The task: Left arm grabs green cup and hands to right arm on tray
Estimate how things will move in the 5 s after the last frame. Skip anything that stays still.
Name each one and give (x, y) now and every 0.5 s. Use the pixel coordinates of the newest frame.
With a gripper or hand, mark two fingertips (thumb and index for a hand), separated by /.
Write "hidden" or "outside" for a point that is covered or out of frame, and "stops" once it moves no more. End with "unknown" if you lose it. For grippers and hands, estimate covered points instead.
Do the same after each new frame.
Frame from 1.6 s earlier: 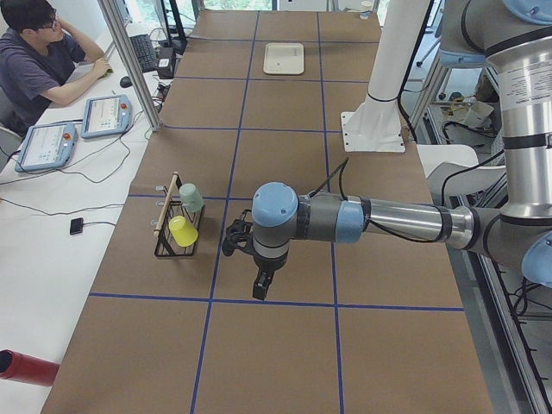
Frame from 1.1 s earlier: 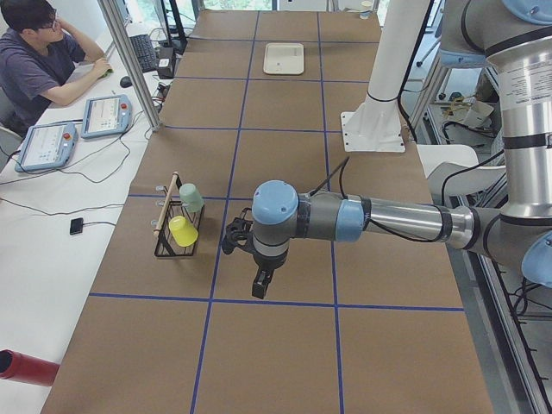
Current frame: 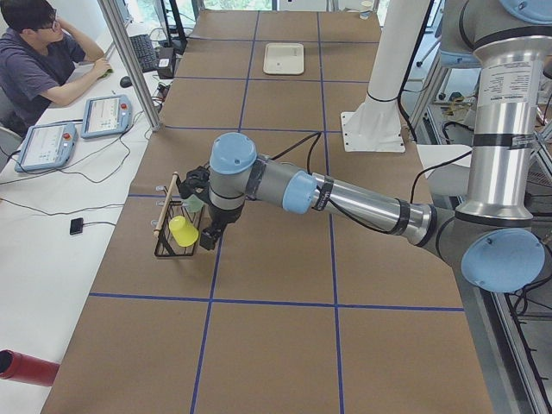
robot's left gripper: (211, 245)/(230, 220) (202, 207)/(218, 183) (198, 186)/(212, 164) (185, 188)/(198, 168) (185, 193)/(196, 175) (187, 196)/(199, 178) (183, 201)/(195, 184) (184, 201)/(195, 185) (185, 201)/(195, 187) stops

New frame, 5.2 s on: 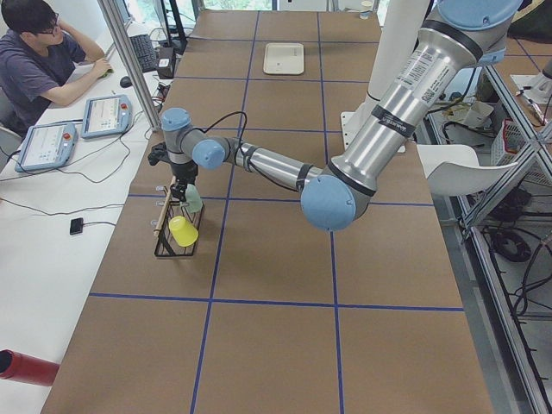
pale green cup: (191, 198) (191, 183) (190, 167) (192, 157) (194, 148) hidden hidden hidden hidden (296, 45) (299, 41)
robot's left gripper: (184, 200)/(192, 189) (183, 189)/(192, 177) (183, 169)/(192, 158) (184, 159)/(192, 146) (192, 150)/(196, 136) (230, 122)/(231, 108) (261, 92)/(261, 76) (274, 75)/(272, 57) (289, 62)/(286, 44) (293, 58)/(289, 40) (296, 51)/(291, 35)
robot's right gripper: (289, 0)/outside outside outside (287, 1)/outside (277, 4)/(278, 1) (272, 7)/(275, 9) (265, 9)/(268, 16) (262, 8)/(264, 20) (274, 13)/(275, 29) (292, 6)/(290, 28) (300, 0)/(297, 24)

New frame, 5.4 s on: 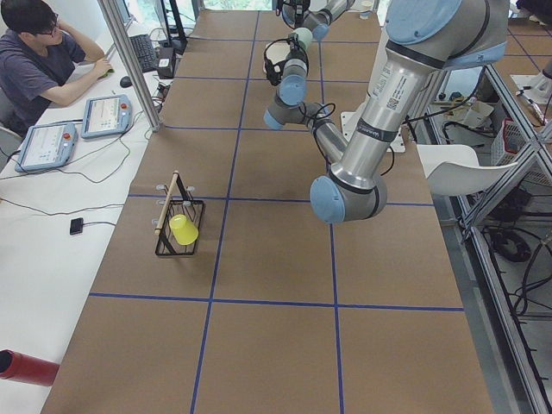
pale green cup: (302, 38) (302, 38) (302, 37) (302, 37) (302, 36) (300, 36) (298, 36) (296, 36) (294, 35) (287, 36) (275, 41)
robot's left gripper: (300, 53)/(295, 36) (301, 53)/(296, 37) (300, 52)/(295, 36) (300, 52)/(295, 36) (300, 51)/(295, 35) (301, 50)/(296, 34) (301, 50)/(296, 34) (300, 50)/(295, 34) (298, 55)/(292, 31) (295, 59)/(290, 36) (286, 71)/(282, 48)
robot's right gripper: (298, 2)/(296, 26) (294, 5)/(293, 29) (296, 9)/(295, 32) (296, 11)/(295, 34) (295, 16)/(295, 33) (295, 17)/(294, 33) (295, 18)/(294, 33) (294, 24)/(294, 29) (293, 27)/(293, 28) (286, 25)/(286, 26) (270, 32)/(271, 32)

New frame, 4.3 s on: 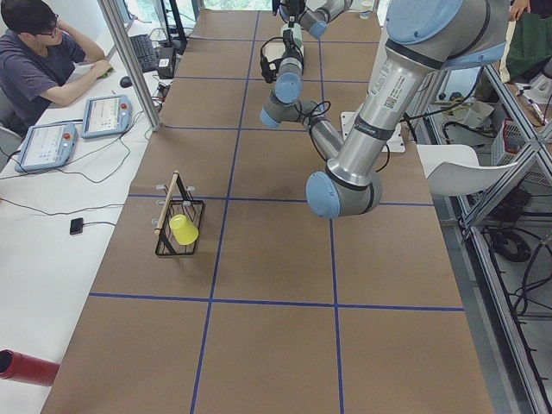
pale green cup: (292, 34) (279, 40) (267, 45) (267, 46) (270, 46) (273, 45) (279, 42) (284, 39) (284, 39) stops
robot's left gripper: (296, 57)/(290, 34) (291, 67)/(285, 43) (278, 80)/(273, 57) (264, 95)/(261, 72) (257, 117)/(255, 95) (250, 148)/(252, 126) (239, 174)/(245, 152) (227, 211)/(237, 189) (224, 256)/(237, 232) (217, 286)/(234, 260) (217, 288)/(234, 262)
robot's right gripper: (290, 26)/(290, 26) (276, 30)/(276, 30) (262, 38)/(262, 39) (258, 54)/(258, 54) (263, 53)/(263, 53) (273, 42)/(273, 42) (280, 39)/(280, 38) (284, 40)/(284, 39) (285, 40)/(284, 40) stops

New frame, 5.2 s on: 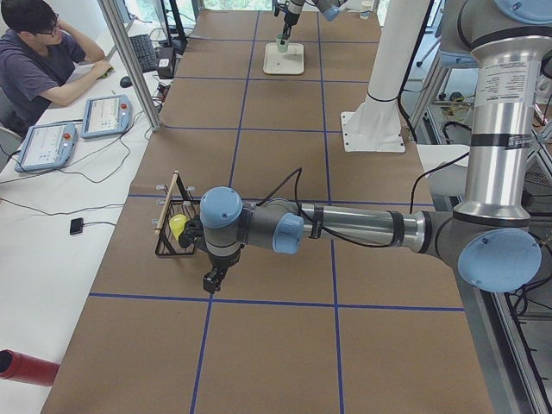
hand on the right: (106, 62)/(112, 67) (106, 62)/(112, 67) (106, 62)/(112, 67) (106, 62)/(112, 67) (106, 62)/(112, 67) (104, 61)/(111, 66) (98, 56)/(106, 60) (92, 53)/(103, 55) stops
robot's left gripper: (217, 288)/(235, 262) (217, 288)/(235, 262) (218, 289)/(235, 263) (220, 290)/(237, 264) (227, 302)/(242, 274) (248, 320)/(260, 289) (258, 308)/(266, 276) (254, 302)/(263, 270) (253, 294)/(262, 263) stops
robot's right gripper: (281, 43)/(281, 43) (284, 50)/(284, 50) (286, 52)/(286, 46) (284, 40)/(283, 32) (282, 28)/(280, 20) (286, 10)/(282, 2) (294, 8)/(291, 1) (295, 9)/(292, 1) (290, 5)/outside outside outside

